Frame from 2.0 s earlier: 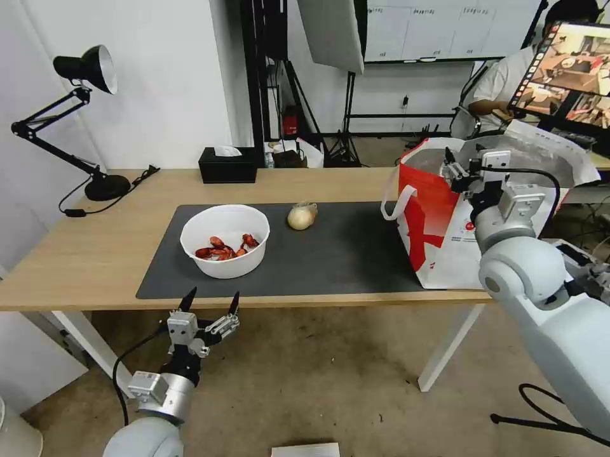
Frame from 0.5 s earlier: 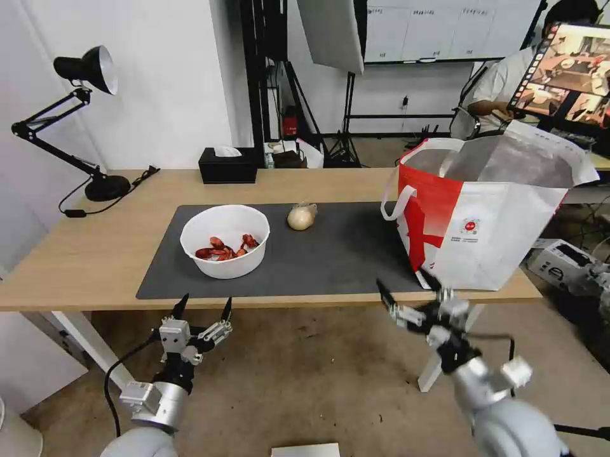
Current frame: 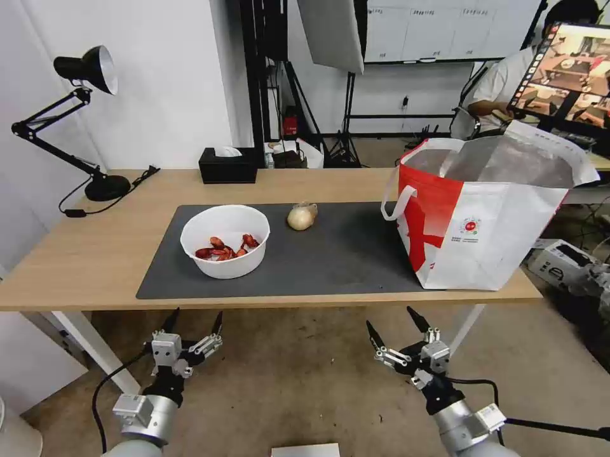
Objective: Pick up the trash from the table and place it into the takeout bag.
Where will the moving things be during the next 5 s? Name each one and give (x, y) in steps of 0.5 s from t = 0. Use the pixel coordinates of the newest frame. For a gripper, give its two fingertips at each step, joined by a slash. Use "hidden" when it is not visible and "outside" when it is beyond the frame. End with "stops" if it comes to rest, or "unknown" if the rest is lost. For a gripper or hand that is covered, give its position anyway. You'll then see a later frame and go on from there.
plastic-wrapped bun: (302, 216) (302, 216) (302, 216) (302, 216) (302, 216) (302, 216) (302, 216) (302, 215) (302, 215) (306, 203) (326, 169)
robot's right gripper: (409, 309)/(369, 323) (400, 312)/(361, 326) (367, 240)/(331, 255) (330, 199)/(296, 212) (318, 189)/(287, 197) (310, 198)/(280, 208) (313, 204)/(284, 213) (309, 210)/(289, 216) (305, 215)/(300, 217) (309, 204)/(307, 205) (321, 169)/(319, 170)

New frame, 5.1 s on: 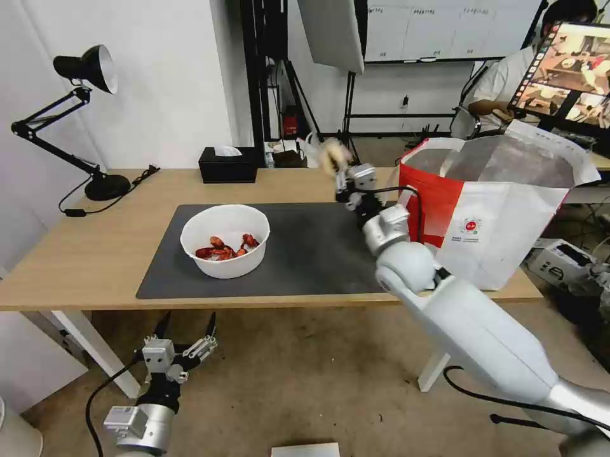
plastic-wrapped bun: (334, 156) (421, 116) (459, 128) (470, 143) (478, 155) hidden hidden hidden hidden hidden hidden
robot's left gripper: (169, 314)/(215, 314) (172, 314)/(217, 314) (178, 311)/(224, 312) (181, 315)/(227, 317) (182, 314)/(228, 315) stops
robot's right gripper: (330, 158)/(328, 158) (434, 109)/(431, 110) (467, 122)/(464, 122) (471, 140)/(469, 140) (490, 150)/(464, 150) (503, 155)/(451, 155) (504, 149)/(451, 149) (515, 140)/(460, 138) (521, 128)/(464, 128) (462, 231)/(414, 239) (455, 289)/(410, 299)

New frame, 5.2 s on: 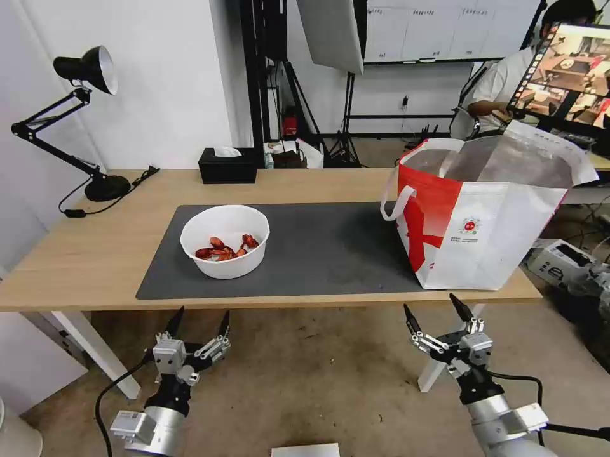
white bowl with crayfish shells: (225, 241) (225, 241) (225, 241) (225, 241) (225, 241) (225, 241) (225, 241) (225, 241) (225, 241) (226, 236) (234, 216)
robot's left gripper: (182, 310)/(229, 313) (179, 311)/(226, 313) (173, 301)/(220, 303) (145, 239)/(191, 239) (159, 222)/(198, 218) (150, 234)/(187, 228) (158, 237)/(194, 230) (167, 242)/(202, 234) (177, 243)/(201, 237) (189, 240)/(194, 239) (196, 236)/(196, 236)
robot's right gripper: (451, 296)/(406, 307) (440, 304)/(398, 313) stops

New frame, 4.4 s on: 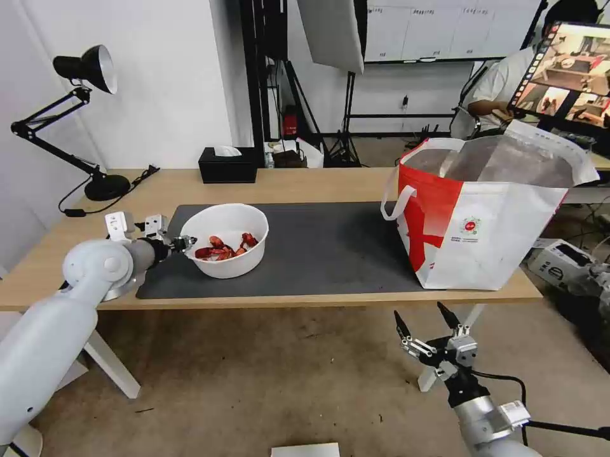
white bowl with crayfish shells: (224, 240) (232, 220) (248, 190) (274, 157) (319, 147) (381, 134) (425, 112) (468, 90) (462, 119) (470, 135) (467, 154)
robot's left gripper: (187, 240)/(196, 238) (195, 239)/(195, 239) (212, 172)/(212, 172) (235, 141)/(235, 141) (275, 123)/(275, 123) (342, 113)/(342, 113) (363, 77)/(363, 77) (413, 73)/(413, 73) (415, 98)/(415, 98) (437, 108)/(438, 108) (444, 132)/(444, 132)

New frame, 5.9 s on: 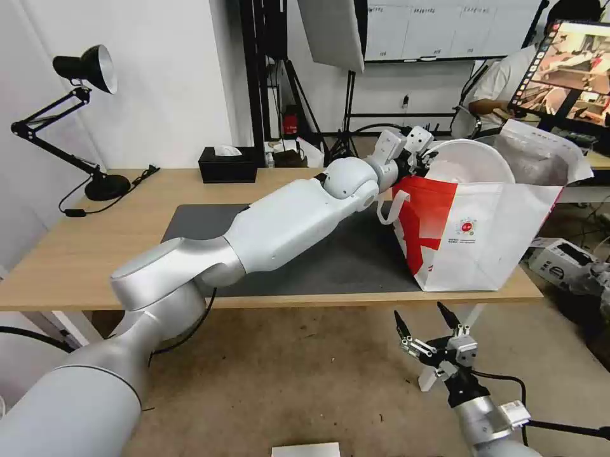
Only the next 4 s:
white bowl with crayfish shells: (461, 188) (451, 199) (444, 207) stops
robot's left gripper: (437, 152)/(438, 152) (430, 144)/(451, 158) (386, 118)/(424, 137) (307, 123)/(349, 135) (253, 140)/(297, 150) (206, 182)/(251, 191) (187, 242)/(231, 249) (147, 274)/(194, 278) (138, 306)/(186, 306)

